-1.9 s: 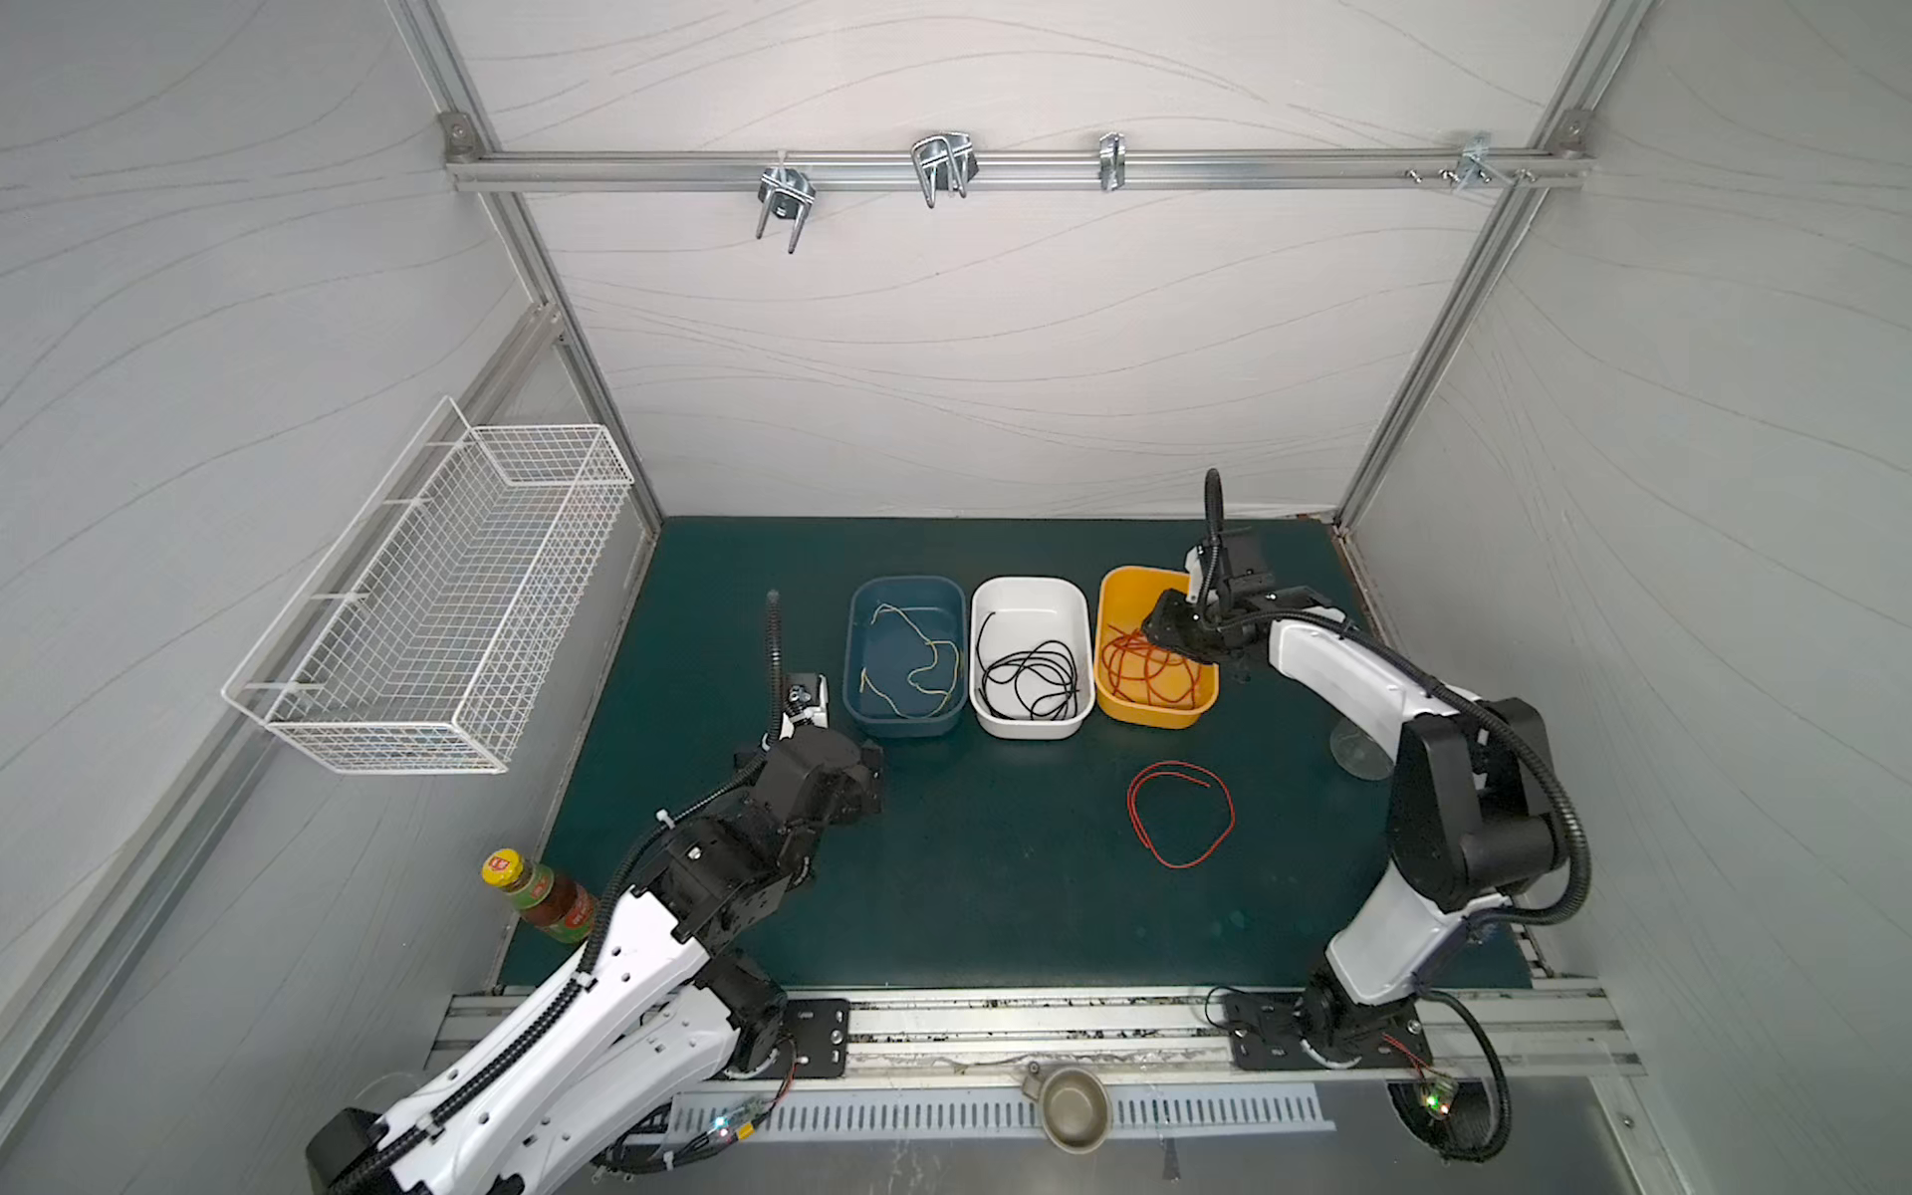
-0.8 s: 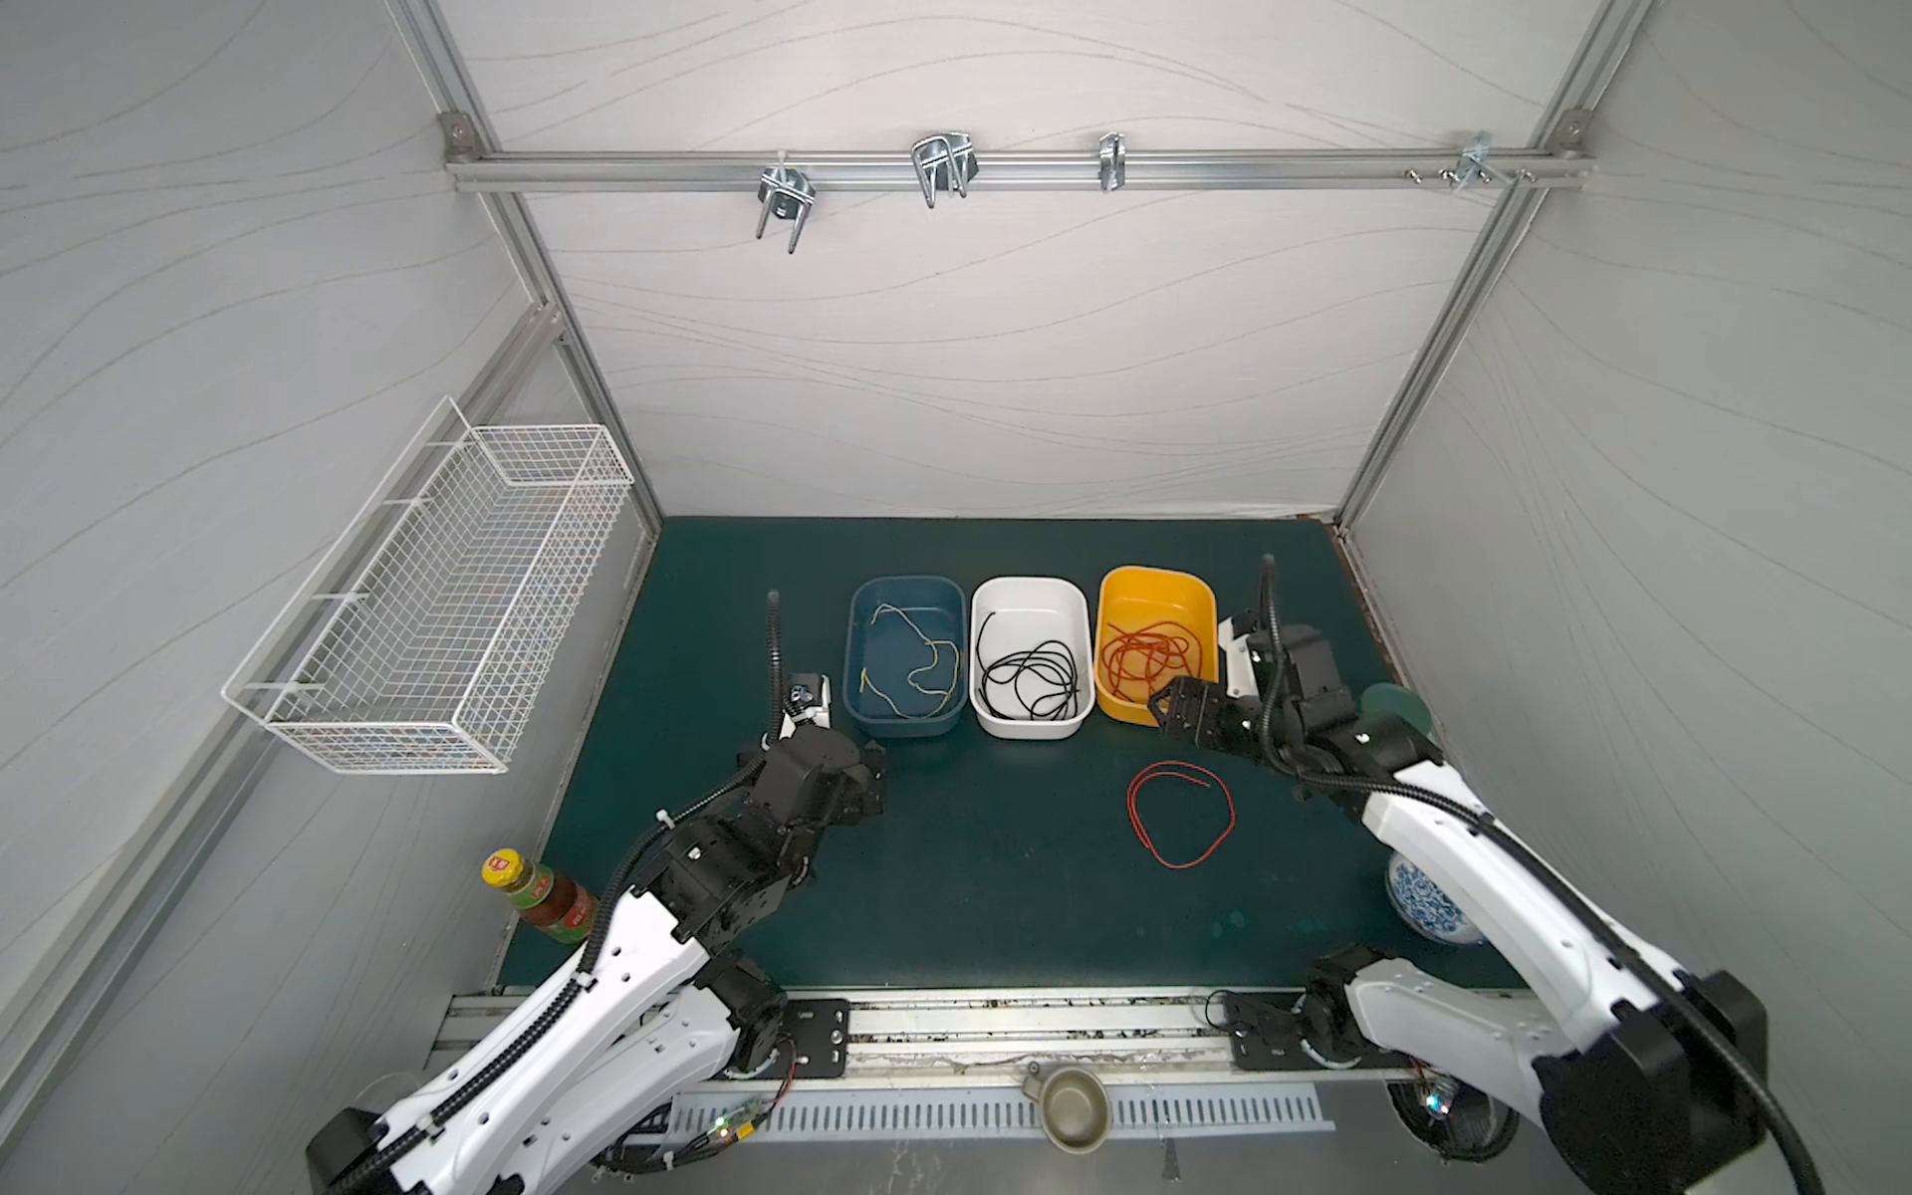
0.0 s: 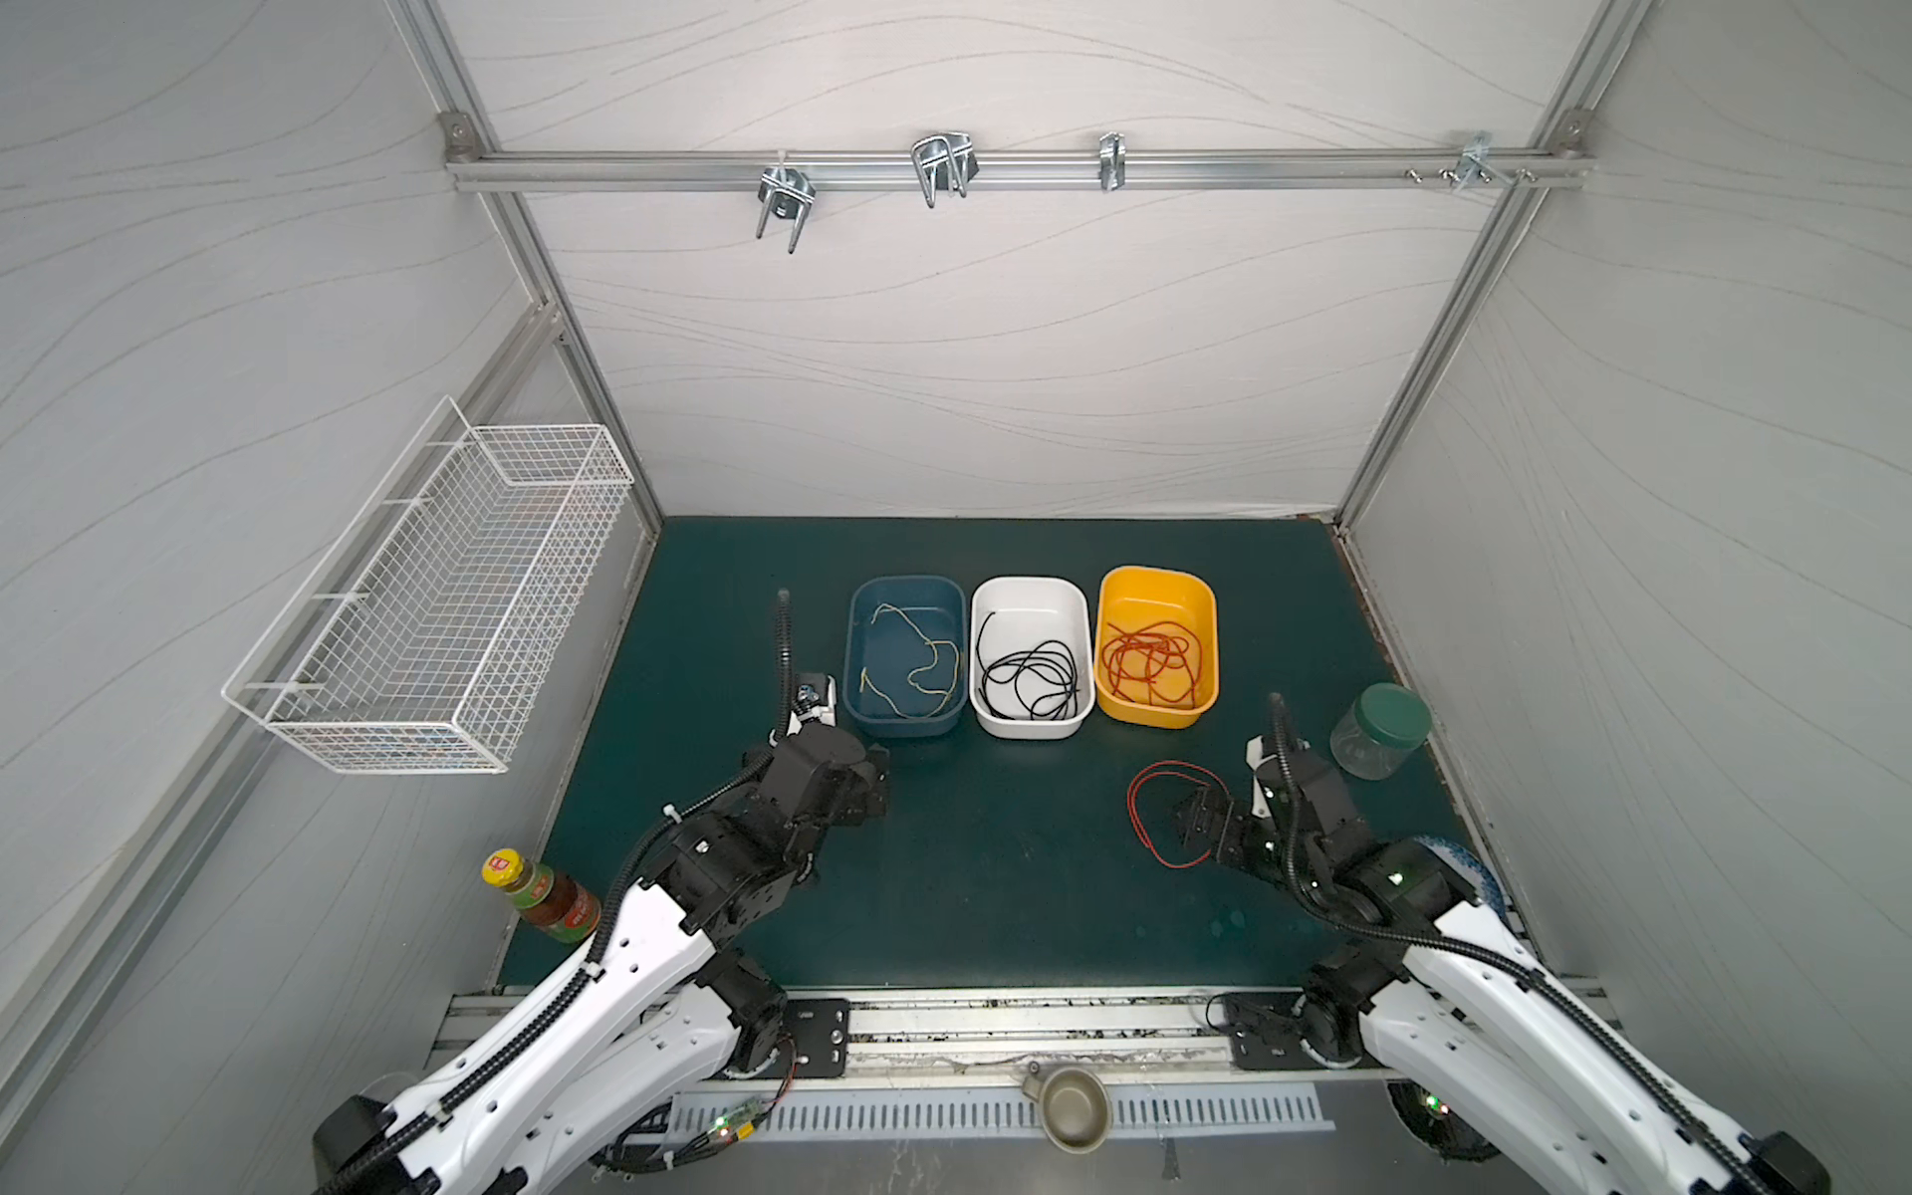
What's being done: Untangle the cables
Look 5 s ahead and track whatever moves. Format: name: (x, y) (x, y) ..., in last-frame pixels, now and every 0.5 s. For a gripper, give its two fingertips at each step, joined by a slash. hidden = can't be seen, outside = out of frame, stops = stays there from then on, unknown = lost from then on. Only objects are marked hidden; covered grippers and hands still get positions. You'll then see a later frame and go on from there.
red cable: (1180, 813) (1180, 813) (1180, 813) (1180, 813) (1171, 808) (1156, 810) (1165, 801) (1182, 773) (1200, 740) (1222, 696) (1214, 654)
right gripper: (1177, 831)/(1192, 801) (1177, 854)/(1190, 826) (1181, 863)/(1193, 836) (1188, 862)/(1199, 835) (1192, 856)/(1199, 834) (1201, 836)/(1204, 828) (1204, 836)/(1207, 828) (1218, 811)/(1221, 802) (1238, 782)/(1241, 773) (1255, 744)/(1258, 735) (1246, 692)/(1249, 683)

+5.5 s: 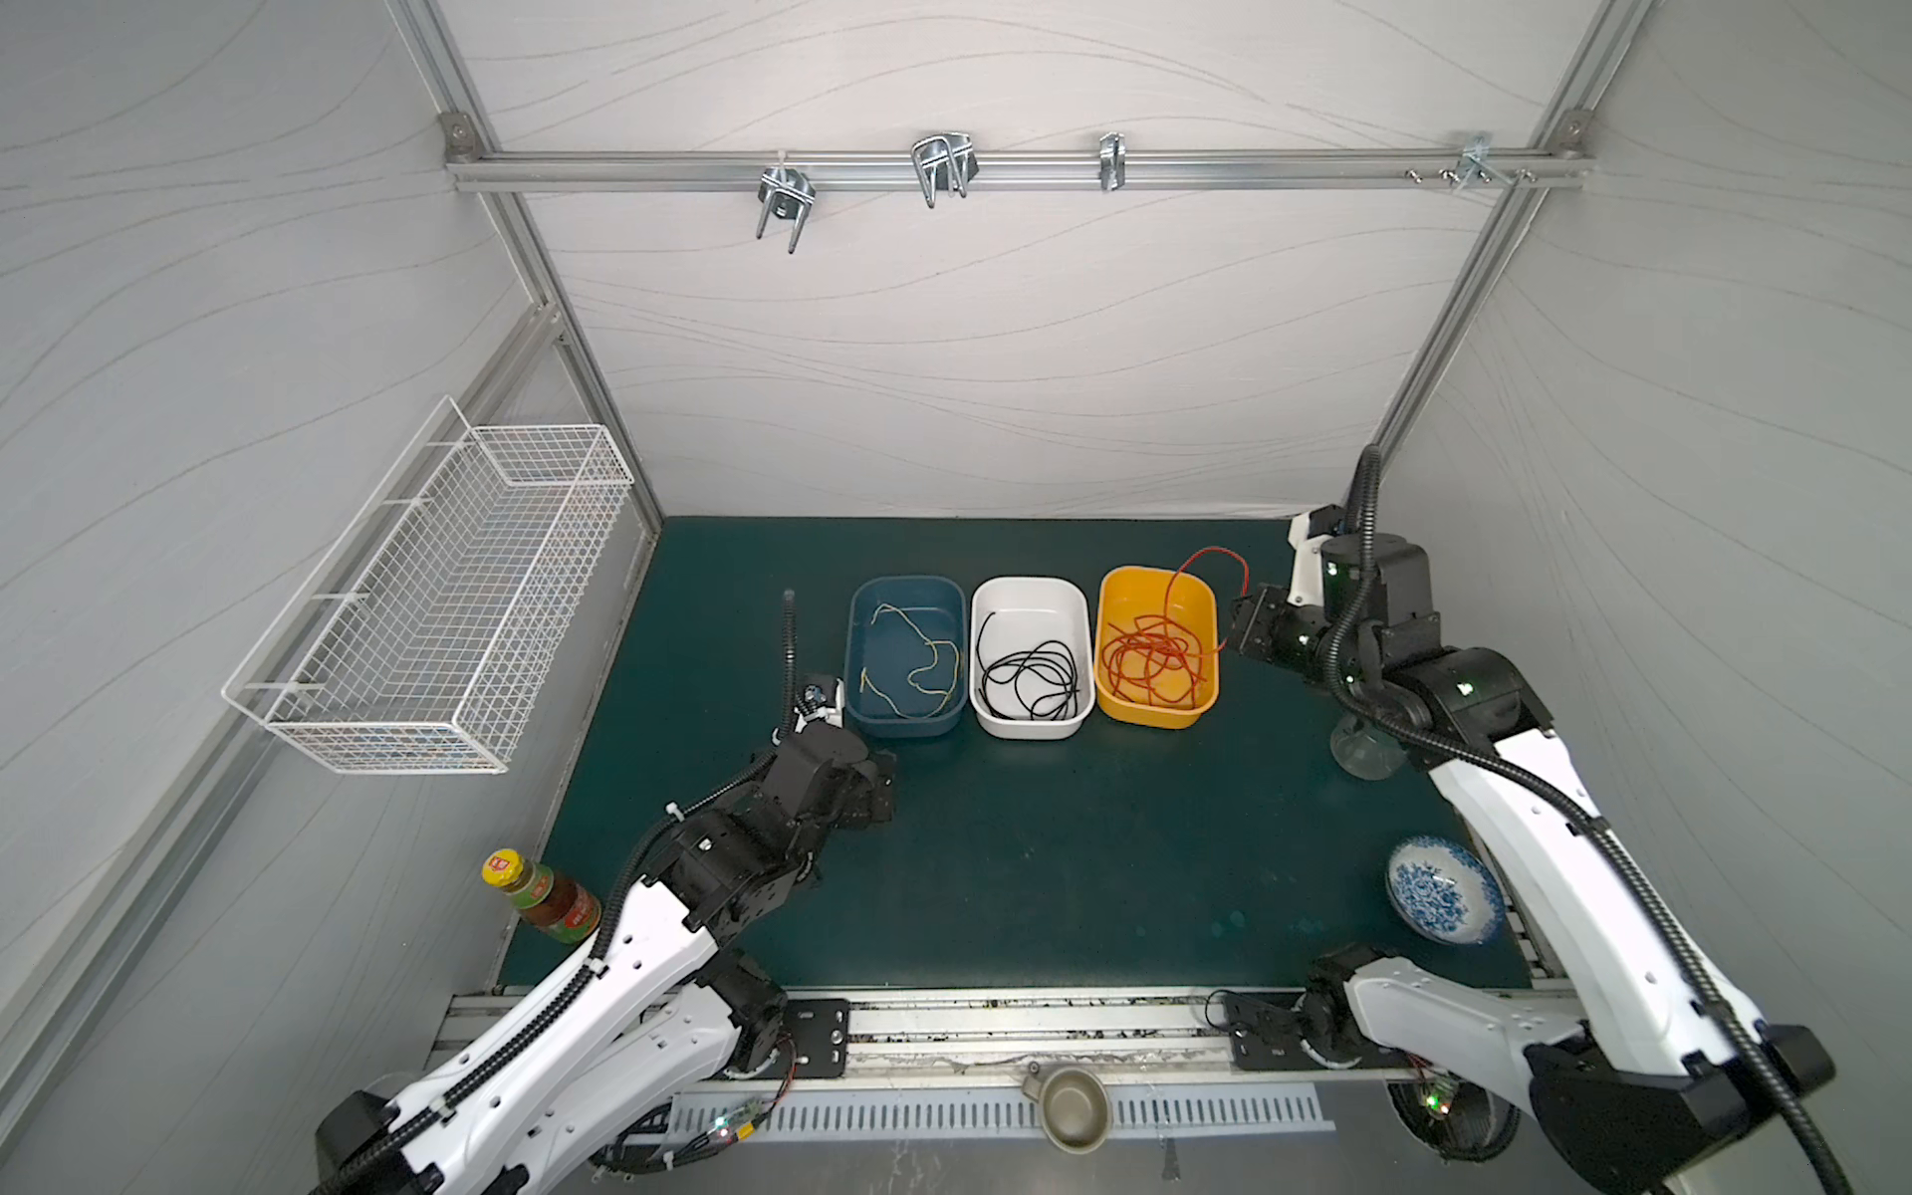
red cable: (1207, 612) (1178, 608) (1159, 619) (1153, 646) (1153, 661) stops
right gripper: (1237, 639)/(1240, 630) (1202, 619)/(1205, 610) (1172, 622)/(1175, 613) (1158, 652)/(1160, 644) (1156, 663)/(1161, 650) (1156, 652)/(1166, 630) (1153, 629)/(1165, 599) (1154, 620)/(1161, 582) (1166, 645)/(1166, 601) (1198, 711)/(1195, 671) (1220, 724)/(1223, 689)

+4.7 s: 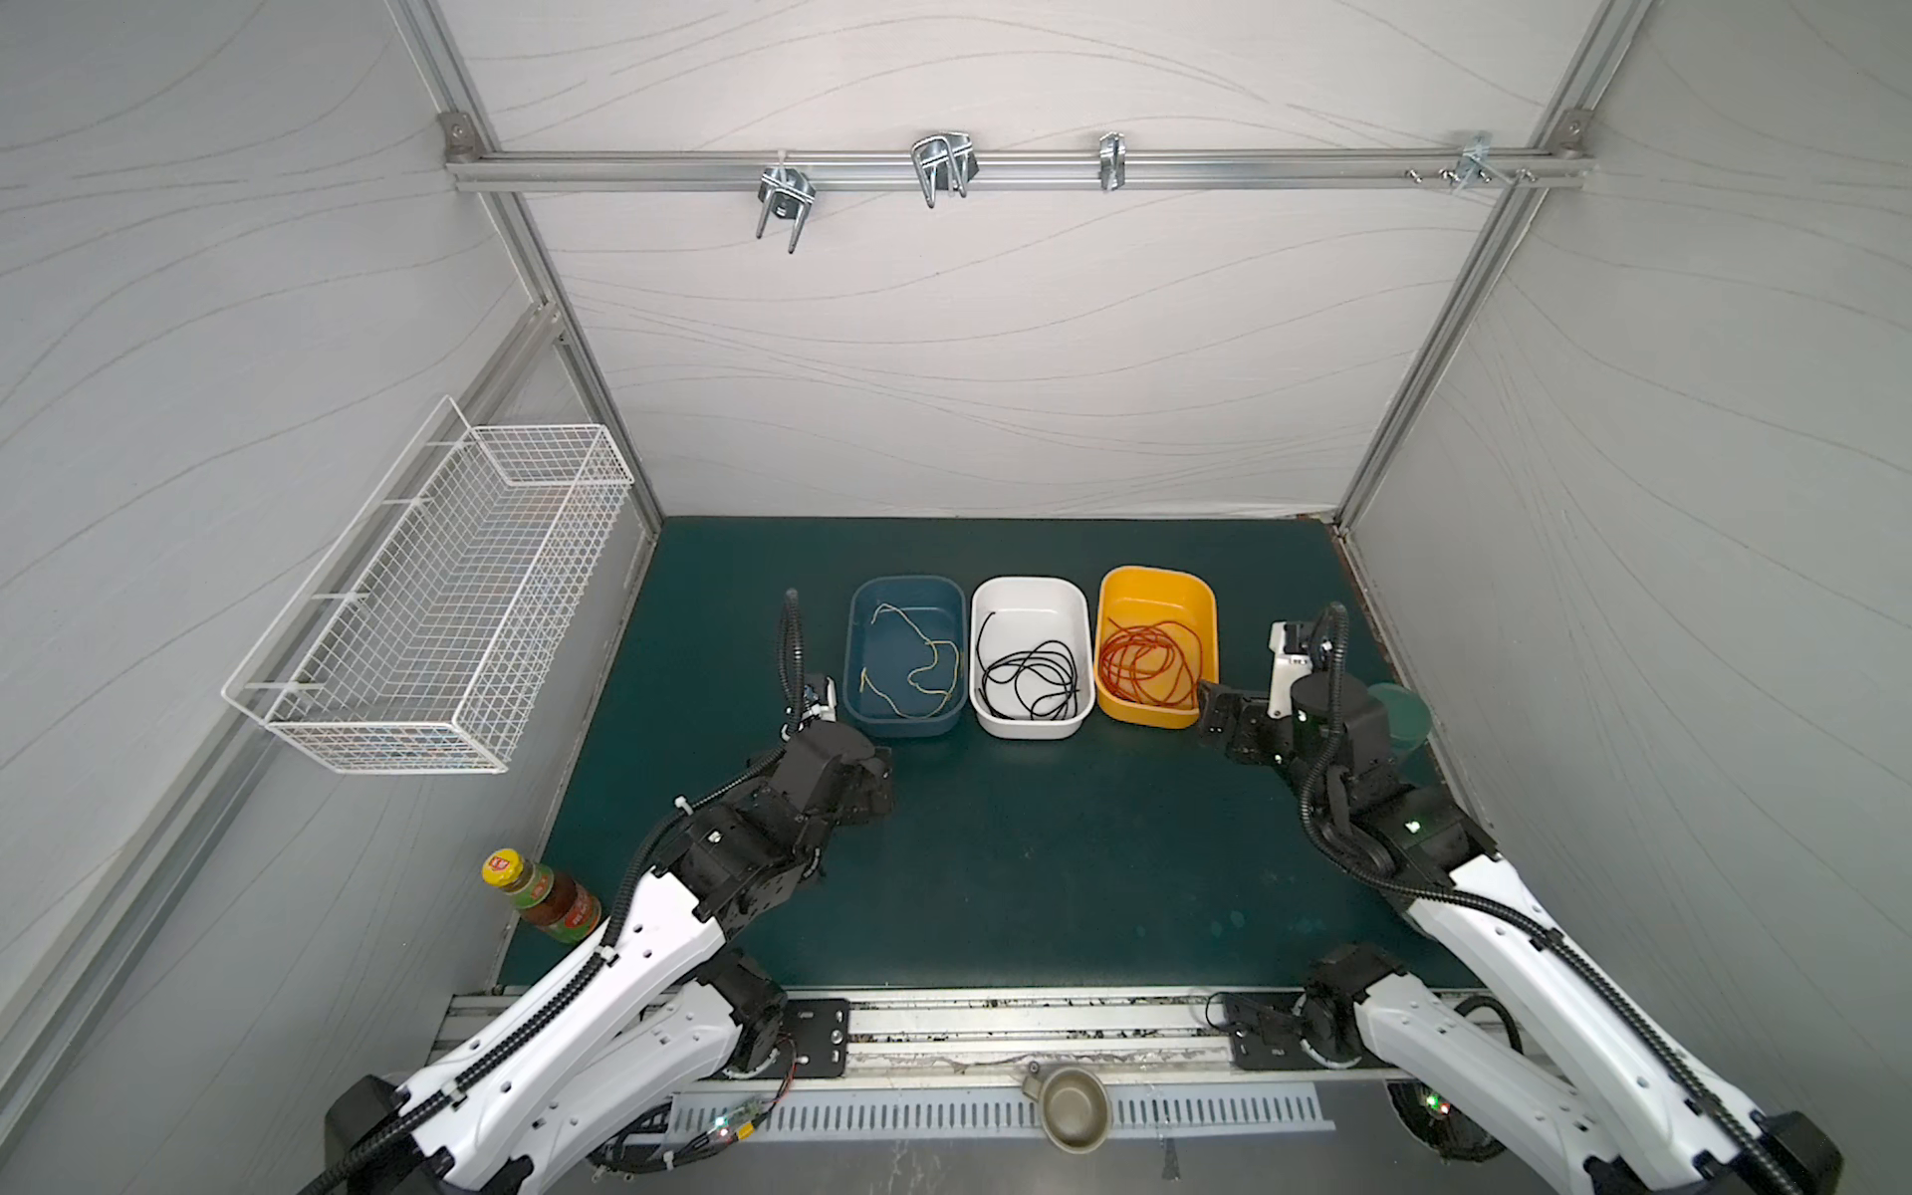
left gripper: (881, 756)/(878, 795) (869, 756)/(869, 795) (863, 762)/(866, 798) (863, 762)/(866, 798) (859, 756)/(861, 792) (841, 739)/(842, 772) (813, 715)/(815, 742) (796, 691)/(799, 717) (811, 696)/(814, 720) stops
right gripper: (1204, 726)/(1201, 690) (1234, 723)/(1243, 687) (1231, 717)/(1240, 684) (1236, 726)/(1248, 694) (1219, 719)/(1230, 691) (1212, 708)/(1218, 677) (1208, 708)/(1209, 676) stops

